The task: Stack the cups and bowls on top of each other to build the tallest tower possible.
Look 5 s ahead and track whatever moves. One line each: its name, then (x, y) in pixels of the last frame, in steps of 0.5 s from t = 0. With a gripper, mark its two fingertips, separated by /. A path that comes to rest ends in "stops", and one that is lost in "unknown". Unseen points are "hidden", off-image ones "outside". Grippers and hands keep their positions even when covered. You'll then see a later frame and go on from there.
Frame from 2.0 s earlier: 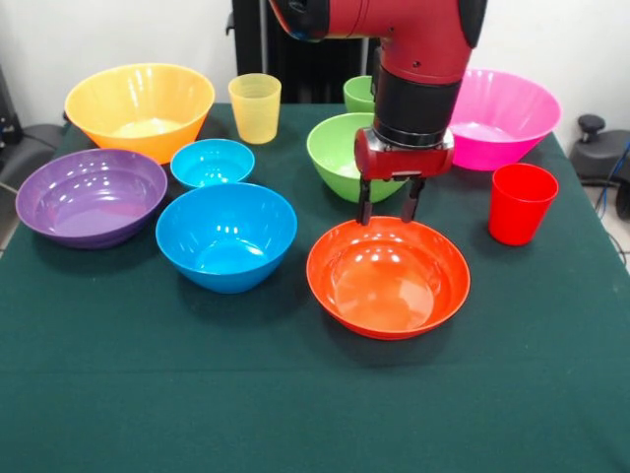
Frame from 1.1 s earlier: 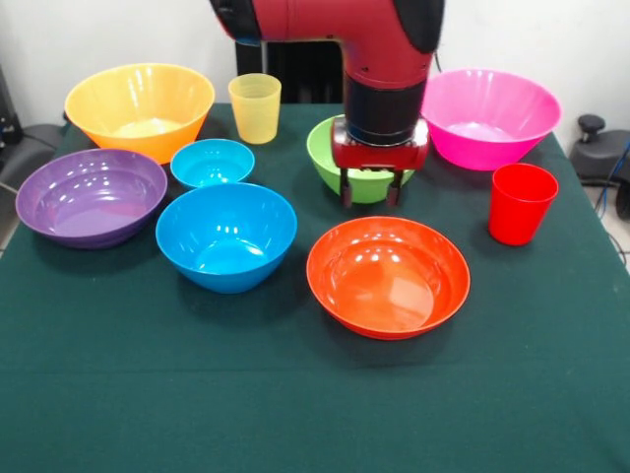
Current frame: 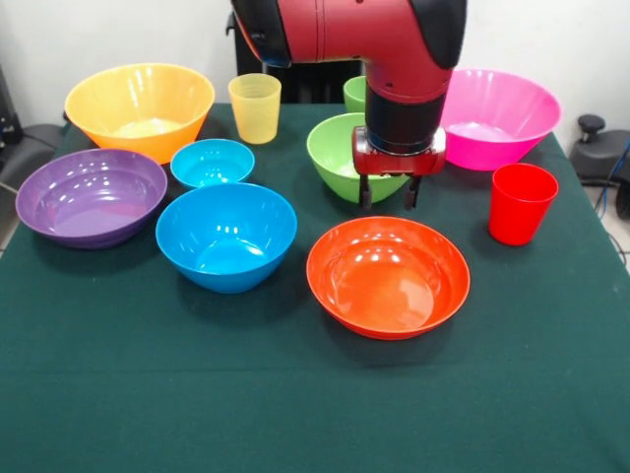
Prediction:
gripper: (408, 209)/(375, 210) (415, 207)/(383, 207) (422, 217)/(391, 218) (421, 229)/(390, 230) (421, 233)/(390, 233) (420, 234)/(389, 234) (418, 230)/(387, 231) (408, 213)/(377, 212) (407, 210)/(375, 209) (415, 195)/(379, 193) (429, 174)/(386, 172)

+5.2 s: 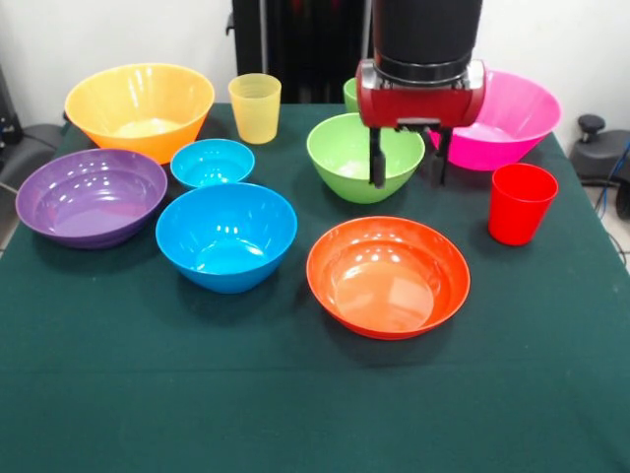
gripper: (435, 186)/(391, 186) (485, 216)/(440, 220) (530, 216)/(487, 222) (517, 229)/(475, 235) (479, 242)/(438, 247) (474, 242)/(434, 247) (486, 241)/(446, 247) (502, 256)/(464, 262) (483, 260)/(448, 266) (468, 267)/(435, 273) (465, 270)/(431, 276)

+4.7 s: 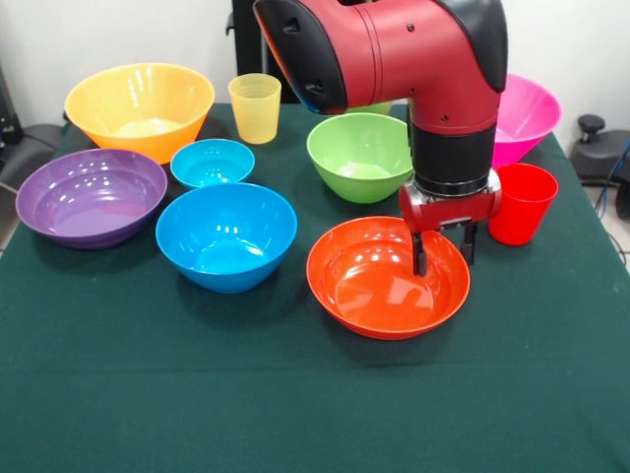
shallow orange-red bowl: (388, 278) (388, 278) (388, 280) (384, 283) (378, 286) (373, 286) (365, 283) (337, 228) (332, 180) (345, 149) (348, 133)
gripper: (466, 267)/(432, 274) (461, 272)/(428, 278) (461, 275)/(428, 281) (458, 276)/(425, 282) (446, 286)/(432, 288) (445, 288)/(432, 290) (429, 267)/(425, 267) (419, 215)/(419, 215) (420, 160)/(420, 160) (441, 135)/(441, 135) (442, 111)/(442, 111)

